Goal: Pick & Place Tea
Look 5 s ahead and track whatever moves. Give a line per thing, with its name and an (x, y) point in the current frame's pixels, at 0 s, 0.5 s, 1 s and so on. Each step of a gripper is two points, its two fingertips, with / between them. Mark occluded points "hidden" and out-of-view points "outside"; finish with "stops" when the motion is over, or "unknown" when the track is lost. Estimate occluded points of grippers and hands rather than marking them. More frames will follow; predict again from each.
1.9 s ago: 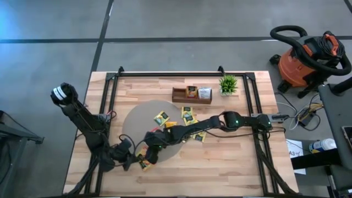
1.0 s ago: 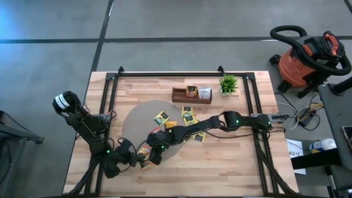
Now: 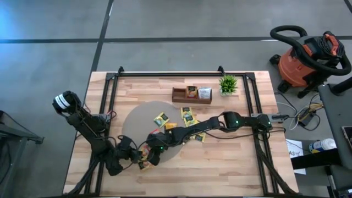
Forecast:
red and yellow tea packet: (145, 152) (147, 149) (148, 148) (148, 146) (148, 142) (145, 133) (144, 120) (145, 122) (161, 105) (181, 105) (200, 105)
robot's left gripper: (142, 152)/(143, 152) (139, 148)/(139, 148) (147, 146)/(147, 146) (152, 145)/(152, 145) (152, 145)/(153, 147) (139, 139)/(141, 143) (133, 137)/(134, 141) (133, 120)/(134, 123) (145, 115)/(147, 117) (170, 118)/(170, 122) (172, 98)/(172, 100)
robot's right gripper: (149, 155)/(150, 152) (150, 141)/(151, 137) (153, 147)/(152, 142) (154, 149)/(153, 144) (156, 146)/(156, 146) (152, 142)/(152, 142) (148, 121)/(148, 121) (150, 122)/(150, 122) (169, 104)/(169, 104) (201, 105)/(201, 105) (202, 107)/(202, 107)

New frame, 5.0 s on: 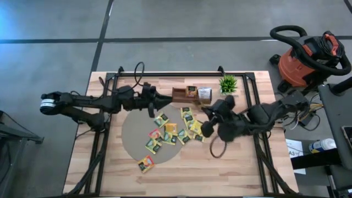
red and yellow tea packet: (200, 105) (189, 91) (182, 81) (181, 78) (181, 78) (182, 80) (183, 82) stops
robot's left gripper: (172, 98)/(172, 100) (170, 92)/(169, 94) (169, 85)/(168, 87) (174, 80)/(173, 82) (179, 81)/(178, 83) (180, 82)/(180, 82) (180, 87)/(180, 87) (180, 86)/(180, 86) (180, 86)/(180, 86) (179, 87)/(179, 87) (178, 83)/(179, 85)
robot's right gripper: (202, 107)/(202, 107) (185, 89)/(185, 89) (184, 82)/(184, 82) (184, 80)/(184, 80) (184, 81)/(184, 81) (183, 82)/(184, 81) (190, 87)/(193, 82) (189, 84)/(190, 79) (184, 85)/(184, 81) (183, 84)/(184, 83) (186, 83)/(186, 83)

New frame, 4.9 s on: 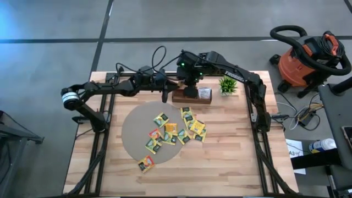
red and yellow tea packet: (183, 84) (190, 87) (190, 90) (190, 93) (191, 93) (191, 92) (191, 92) hidden (191, 92) stops
robot's left gripper: (179, 85)/(179, 86) (173, 86)/(175, 90) (166, 88)/(168, 92) (166, 88)/(169, 92) (166, 88)/(168, 91) (164, 91)/(166, 94) (151, 102)/(153, 105) (149, 110)/(150, 114) (149, 129)/(151, 132) (139, 151)/(141, 152) (137, 169)/(139, 171)
robot's right gripper: (185, 84)/(185, 84) (193, 85)/(193, 85) (193, 93)/(193, 93) (191, 93)/(191, 93) (192, 92)/(192, 91) (190, 88)/(191, 85) (186, 87)/(186, 84) (182, 105)/(183, 101) (181, 122)/(181, 119) (167, 143)/(167, 140) (159, 149)/(160, 146)

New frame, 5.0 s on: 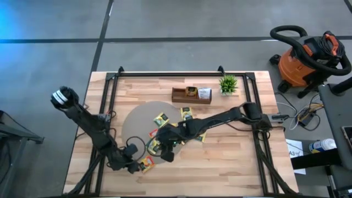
red and yellow tea packet: (146, 164) (146, 164) (153, 152) (155, 150) (154, 152) (154, 154) (154, 156) (154, 155) (153, 152) (157, 133) (173, 99)
red and yellow tea packet: (156, 136) (156, 136) (160, 128) stops
round gray mat: (153, 132) (153, 132) (156, 124) stops
robot's left gripper: (137, 169)/(139, 171) (139, 164)/(142, 166) (148, 149)/(151, 151) (149, 140)/(152, 142) (147, 144)/(151, 146) (140, 152)/(143, 154) (143, 154)/(146, 155) (147, 156)/(150, 157) (150, 155)/(150, 155) (151, 129)/(151, 129) (169, 102)/(169, 102)
robot's right gripper: (159, 149)/(160, 146) (160, 152)/(160, 150) (159, 152)/(159, 150) (160, 155)/(161, 152) (160, 158)/(161, 156) (160, 160)/(161, 157) (159, 159)/(160, 157) (158, 159)/(159, 157) (158, 159)/(159, 157) (166, 141)/(166, 138) (202, 126)/(203, 124)

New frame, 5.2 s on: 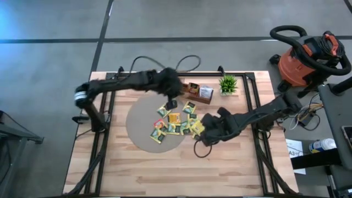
red and yellow tea packet: (181, 88) (191, 87) stops
robot's left gripper: (180, 94)/(180, 94) (189, 84)/(189, 84) (187, 87)/(187, 87) (185, 89)/(185, 89) (190, 87)/(190, 87) (189, 86)/(188, 87) (191, 81)/(191, 82) (189, 78)/(189, 80) (172, 105)/(172, 106) (156, 117)/(157, 118) (155, 120)/(155, 121)
robot's right gripper: (207, 124)/(208, 123) (210, 124)/(211, 123) (210, 124)/(212, 123) (211, 125)/(212, 124) (211, 125)/(212, 124) (211, 125)/(212, 124) (211, 125)/(212, 124) (212, 125)/(214, 124) (204, 135)/(204, 134) (192, 124)/(194, 122) (178, 129)/(181, 127)

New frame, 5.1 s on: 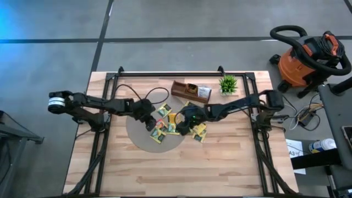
red and yellow tea packet: (161, 126) (161, 126) (162, 125) (162, 125) (163, 125) (164, 124) (167, 119) (169, 113) (173, 116) stops
round gray mat: (157, 123) (158, 123) (158, 124) (160, 126) (161, 128) stops
robot's left gripper: (156, 121)/(156, 122) (155, 124)/(156, 125) (155, 127)/(156, 128) (157, 127)/(158, 128) (159, 128)/(160, 129) (162, 130)/(163, 131) (164, 128)/(164, 129) (165, 125)/(166, 125) (168, 119)/(168, 120) (171, 118)/(172, 121) (172, 120)/(173, 122)
robot's right gripper: (176, 129)/(178, 127) (166, 131)/(168, 128) (167, 127)/(171, 125) (167, 130)/(170, 128) (167, 129)/(168, 128) (163, 121)/(163, 121) (166, 120)/(166, 120) (173, 111)/(173, 110) (178, 119)/(178, 119) (176, 120)/(176, 120) (174, 119)/(174, 119)

